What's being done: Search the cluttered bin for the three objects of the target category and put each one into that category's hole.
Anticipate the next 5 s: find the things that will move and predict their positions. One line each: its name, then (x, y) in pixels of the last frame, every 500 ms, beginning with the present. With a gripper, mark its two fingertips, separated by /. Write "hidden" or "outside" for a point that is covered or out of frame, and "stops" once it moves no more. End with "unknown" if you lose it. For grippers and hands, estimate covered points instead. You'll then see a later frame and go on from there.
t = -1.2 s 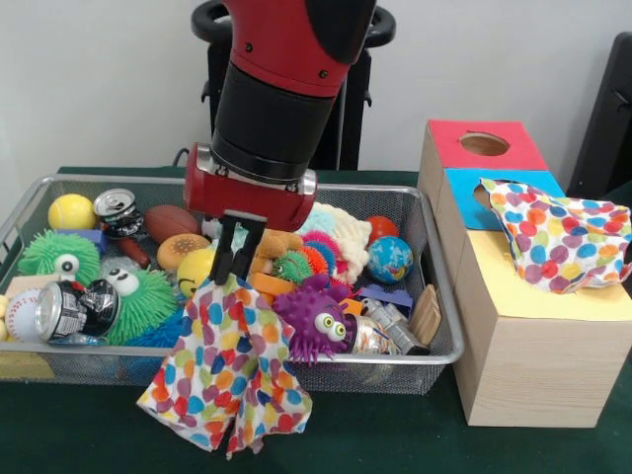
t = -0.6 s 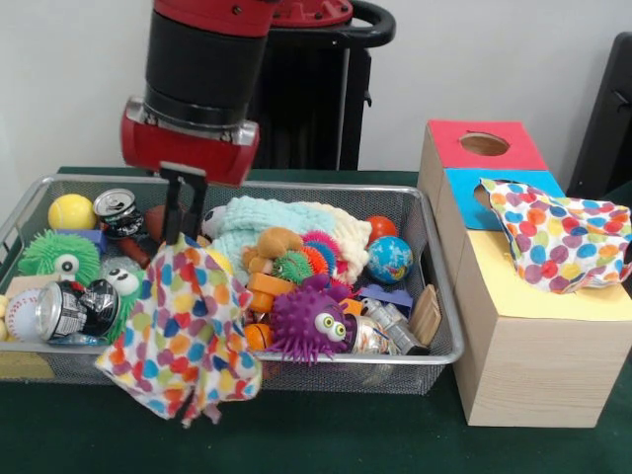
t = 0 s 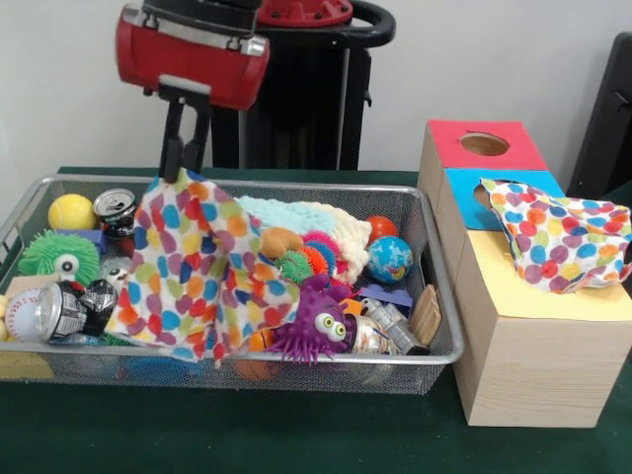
polka-dot cloth: (197, 269) (299, 263) (423, 209) (538, 188) (551, 195) (522, 215) (508, 226) (506, 232) (501, 239) (506, 244) (505, 268)
gripper: (170, 178)/(170, 178) (276, 164)/(276, 164) (407, 115)/(407, 115) (541, 83)/(541, 83) (540, 99)/(540, 99) (496, 134)/(496, 134) (467, 154)/(467, 154) (468, 163)/(468, 163) (490, 174)/(490, 174) (501, 182)/(501, 182) (504, 205)/(504, 205)

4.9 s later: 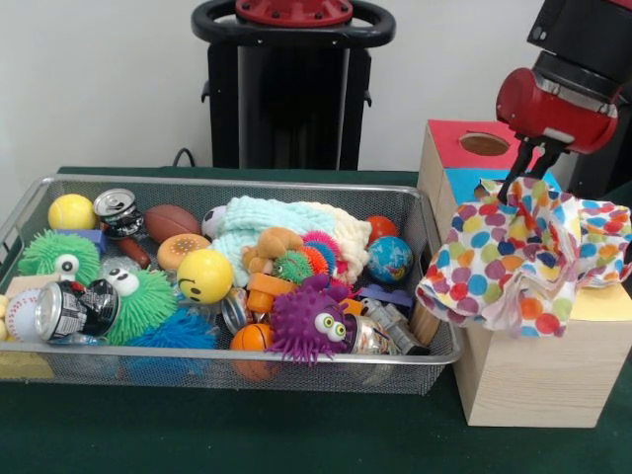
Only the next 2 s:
polka-dot cloth: (504, 261) (512, 292) (529, 298) (532, 278) (537, 266)
polka-dot cloth: (559, 235) (559, 235) (559, 239) (561, 248) (559, 250)
gripper: (504, 202)/(504, 202) (510, 244)/(510, 244) (536, 288)/(536, 288) (546, 299)/(546, 299) (540, 307)/(540, 307)

